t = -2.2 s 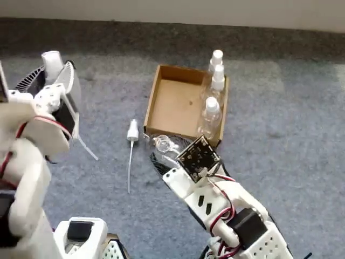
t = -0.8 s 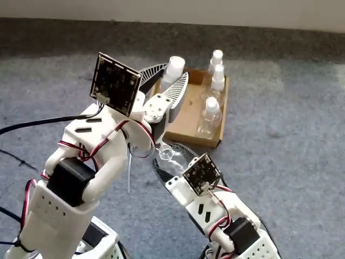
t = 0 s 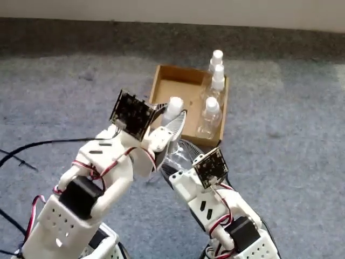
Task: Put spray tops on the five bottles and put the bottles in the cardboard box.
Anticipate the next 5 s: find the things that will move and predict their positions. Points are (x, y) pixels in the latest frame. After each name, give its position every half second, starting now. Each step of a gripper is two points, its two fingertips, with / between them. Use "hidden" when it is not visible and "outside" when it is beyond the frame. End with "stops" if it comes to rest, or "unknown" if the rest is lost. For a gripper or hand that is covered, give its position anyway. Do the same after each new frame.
white spray top: (172, 119) (177, 138) (176, 139) (175, 140) (175, 140) (178, 132) (178, 71) (165, 51) (163, 44) (164, 46) (164, 47)
clear plastic bottle: (177, 159) (182, 161) (181, 160) (180, 159) (179, 157) (179, 150) (179, 93) (166, 73) (164, 66) (164, 68) (165, 70)
clear bottle with spray top: (209, 119) (209, 119) (209, 119) (209, 119) (209, 119) (209, 119) hidden (209, 119) (208, 111) stops
left gripper: (168, 104)/(185, 111) (172, 136)/(191, 144) (165, 127)/(185, 135) (158, 117)/(179, 127) (145, 108)/(168, 118) (113, 100)/(136, 106) (111, 124)/(127, 128) (102, 130)/(117, 133) stops
right gripper: (161, 162)/(180, 139) (167, 162)/(186, 138) (164, 159)/(185, 138) (162, 157)/(183, 139) (161, 152)/(183, 137) (162, 140)/(190, 130) (160, 78)/(189, 69) (150, 60)/(176, 54) (150, 54)/(175, 50) (152, 56)/(176, 52) (153, 58)/(177, 54)

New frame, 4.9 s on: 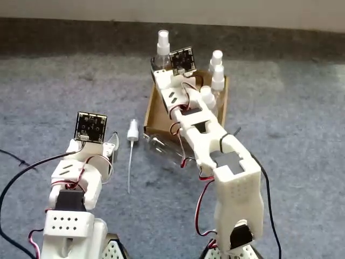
white spray top: (163, 47) (168, 46) (169, 51) hidden hidden hidden (172, 60) stops
clear plastic bottle: (164, 70) (168, 70) (169, 74) hidden hidden (171, 83) stops
right gripper: (152, 58)/(176, 54) (156, 57)/(183, 54) (156, 59)/(185, 56) (156, 57)/(185, 53) (154, 48)/(183, 44) (150, 41)/(181, 36) (161, 133)/(187, 122) (157, 163)/(178, 144) (154, 163)/(175, 141) (151, 162)/(171, 138) (146, 154)/(167, 131)

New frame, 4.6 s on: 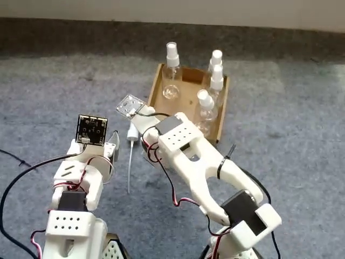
right gripper: (151, 162)/(170, 137) (145, 152)/(166, 130) (139, 142)/(161, 123) (141, 145)/(165, 129) (144, 139)/(168, 126) (142, 136)/(167, 123) (143, 141)/(168, 128) (146, 143)/(168, 131) (149, 144)/(167, 133) (149, 145)/(163, 136) (150, 146)/(163, 137)

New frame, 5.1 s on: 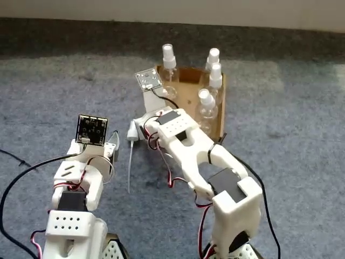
left gripper: (101, 129)/(116, 131) (101, 129)/(116, 131) (101, 129)/(116, 131) (101, 129)/(116, 131) (101, 129)/(116, 131) (101, 129)/(116, 131) (75, 125)/(90, 125) (20, 136)/(34, 131) (8, 138)/(22, 134) stops
right gripper: (150, 146)/(163, 137) (150, 146)/(163, 137) (153, 151)/(167, 140) (153, 150)/(167, 139) (151, 144)/(166, 133) (140, 129)/(157, 118) (132, 131)/(149, 119) (130, 146)/(147, 133) (140, 162)/(156, 147) (142, 159)/(157, 145) (146, 159)/(159, 145)

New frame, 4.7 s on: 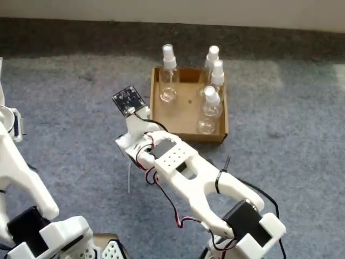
clear plastic bottle: (171, 150) (178, 149) (185, 148) (210, 151) (222, 175) (228, 191) (229, 192) (229, 191) hidden hidden hidden
left gripper: (9, 138)/(25, 134) (9, 138)/(25, 134) (9, 138)/(25, 134) (9, 138)/(25, 134) (9, 138)/(25, 134) (10, 138)/(27, 133) (11, 138)/(27, 133) (11, 138)/(27, 133) (14, 141)/(31, 137) (36, 140)/(56, 138) (63, 148)/(83, 149)
right gripper: (142, 156)/(156, 142) (148, 161)/(161, 147) (155, 165)/(167, 152) (181, 165)/(194, 154) (202, 169)/(216, 160) (228, 177)/(241, 166) (239, 188)/(245, 170) (233, 197)/(234, 178) (236, 200)/(243, 184) (260, 186)/(275, 180) (278, 167)/(294, 167)

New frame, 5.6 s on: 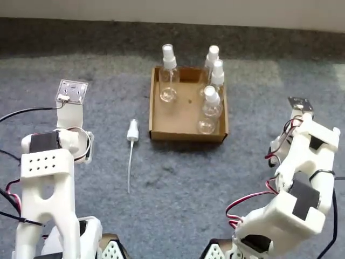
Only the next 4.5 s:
left gripper: (67, 151)/(88, 152) (67, 151)/(88, 152) (67, 151)/(88, 152) (67, 151)/(88, 152) (67, 151)/(88, 152) (73, 145)/(95, 147) (98, 132)/(122, 135) (115, 129)/(135, 133) (122, 129)/(138, 133) (123, 129)/(137, 132)
right gripper: (274, 166)/(294, 166) (271, 168)/(293, 167) (269, 170)/(291, 168) (267, 175)/(291, 172) (262, 178)/(289, 175) (263, 160)/(290, 157) (238, 167)/(264, 159) (221, 169)/(246, 159) (215, 169)/(240, 158) (210, 170)/(234, 158)

